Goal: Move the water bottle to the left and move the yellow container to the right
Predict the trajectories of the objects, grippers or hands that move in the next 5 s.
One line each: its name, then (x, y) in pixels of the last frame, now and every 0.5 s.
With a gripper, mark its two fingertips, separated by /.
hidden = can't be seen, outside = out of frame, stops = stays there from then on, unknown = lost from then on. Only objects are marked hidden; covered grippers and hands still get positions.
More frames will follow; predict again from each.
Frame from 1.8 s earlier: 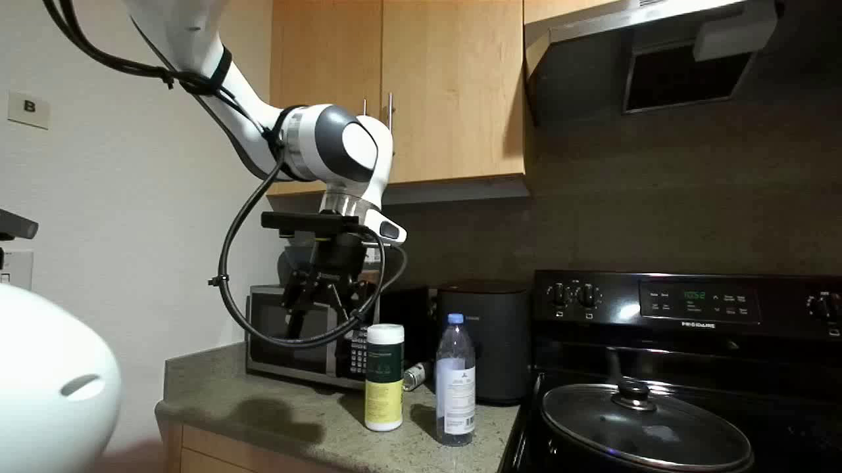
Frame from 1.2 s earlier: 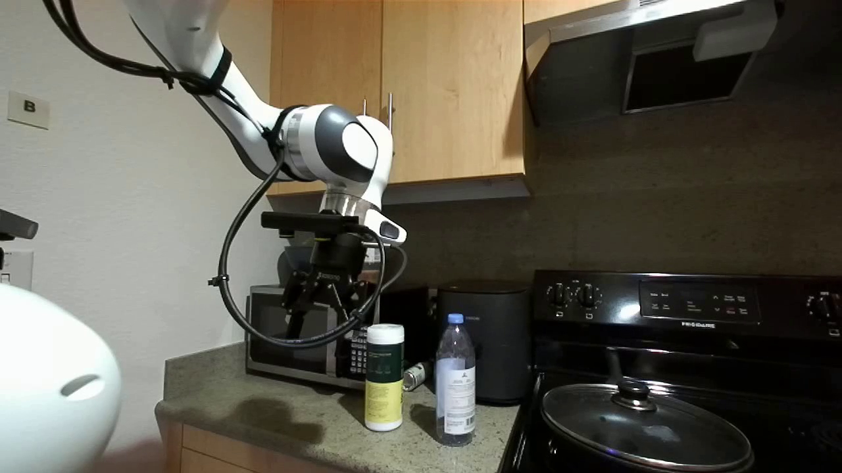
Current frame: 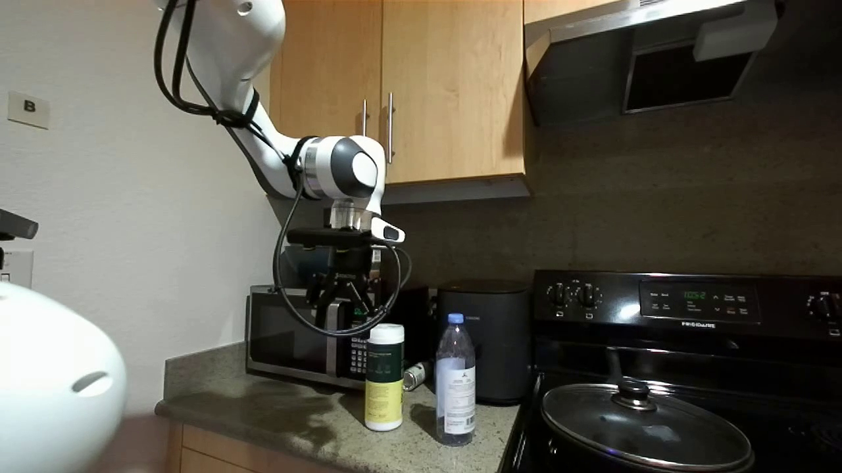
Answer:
gripper: (364, 339)/(322, 333) (377, 334)/(340, 326) (389, 332)/(355, 325) (394, 333)/(360, 326) (406, 330)/(376, 326) (405, 315)/(377, 312) (413, 314)/(385, 310) (426, 318)/(391, 316) (448, 320)/(410, 319) (451, 319)/(413, 318) (470, 316)/(431, 314)

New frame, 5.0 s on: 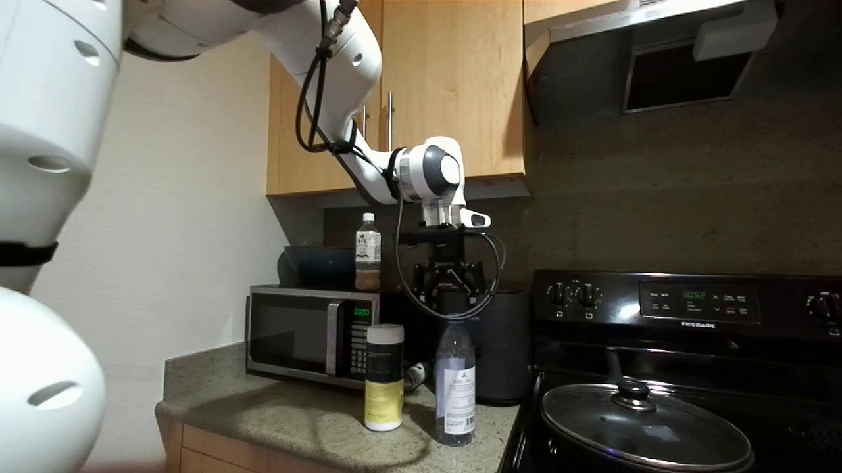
clear water bottle with blue cap: (455, 381) (455, 381) (455, 381) (455, 381) (455, 381) (455, 381) (453, 369) (450, 354) (446, 337) (433, 299) (418, 263)
gripper: (470, 316)/(431, 314) (473, 324)/(435, 320) (468, 332)/(439, 328) (462, 332)/(446, 331) (468, 331)/(440, 328) (473, 327)/(435, 323) (466, 333)/(446, 330) (464, 332)/(449, 330) (450, 295)/(436, 294) (432, 247)/(418, 250) (409, 221)/(397, 225)

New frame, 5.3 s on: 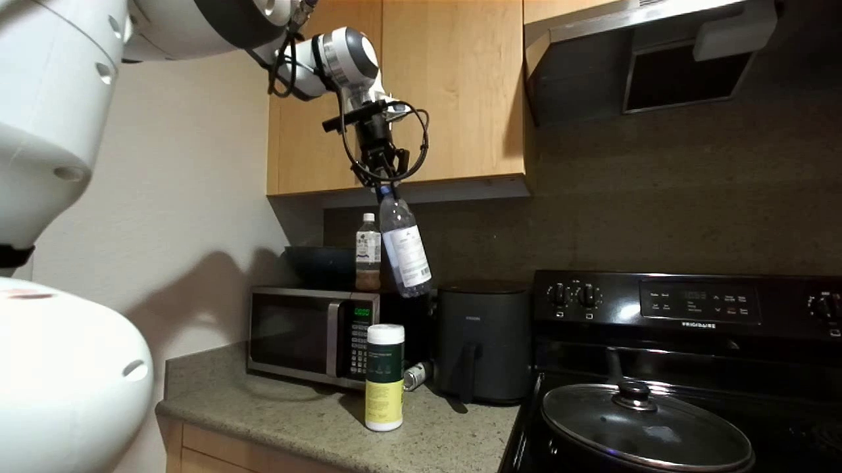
clear water bottle with blue cap: (404, 243) (403, 226) (371, 240) (338, 259) (346, 283) (350, 291) (336, 308) (317, 331) (315, 345) (314, 357) (309, 361)
gripper: (397, 199)/(384, 202) (404, 180)/(391, 181) (372, 198)/(359, 199) (335, 217)/(321, 217) (349, 243)/(335, 245) (355, 247)/(342, 249) (334, 266)/(320, 267) (324, 288)/(310, 288) (324, 305)/(310, 305) (325, 312)/(310, 312) (334, 308)/(303, 308)

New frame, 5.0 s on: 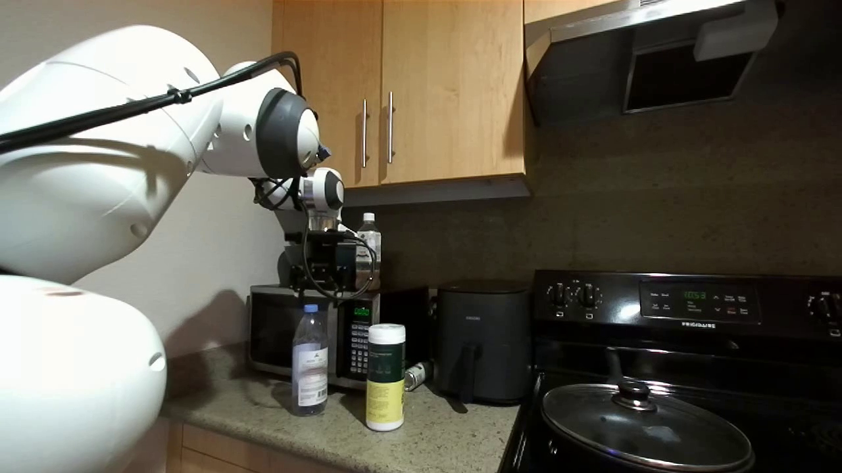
gripper: (334, 308)/(303, 308) (336, 297)/(299, 298) (336, 268)/(299, 272) (339, 269)/(301, 273) (346, 286)/(310, 290) (349, 313)/(320, 316) (350, 316)/(322, 319) (366, 327)/(334, 330) (390, 334)/(355, 339) (392, 334)/(357, 339) (399, 332)/(363, 336)

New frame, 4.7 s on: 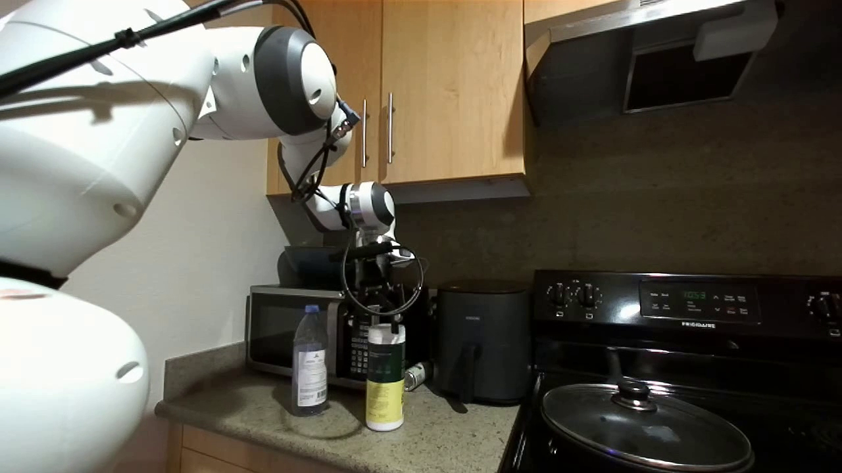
yellow and green wipes container: (385, 377) (385, 377) (385, 377) (385, 377) (388, 378) (402, 383) (419, 393) (423, 395) (434, 394) (443, 393) (453, 392)
gripper: (394, 333)/(359, 338) (400, 333)/(364, 336) (403, 336)/(365, 338) (405, 337)/(369, 339) (405, 338)/(370, 339) (415, 340)/(382, 342) (434, 346)/(400, 349) (432, 346)/(399, 347) (449, 347)/(417, 348) (469, 348)/(437, 347) (469, 348)/(436, 347)

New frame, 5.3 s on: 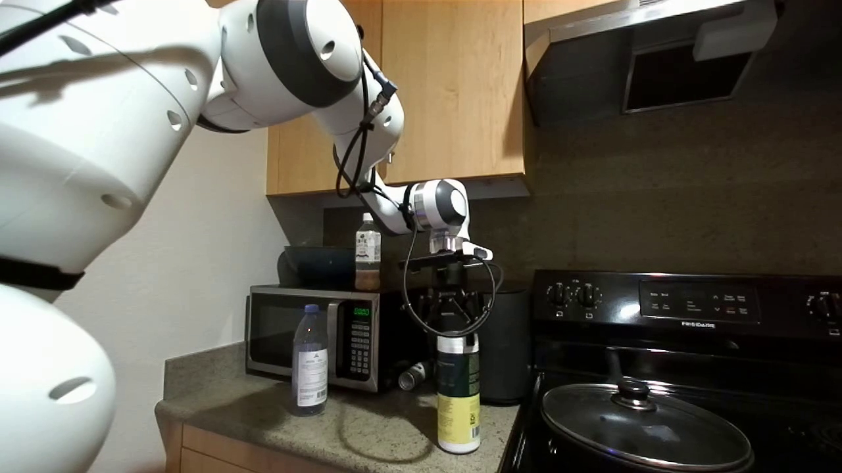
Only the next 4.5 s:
gripper: (470, 346)/(434, 345) (468, 341)/(432, 341) (465, 310)/(430, 316) (472, 301)/(436, 312) (403, 281)/(371, 292) (406, 282)/(373, 293) (376, 283)/(342, 292) (366, 282)/(332, 290) (340, 294)/(306, 294) (312, 302)/(279, 296)

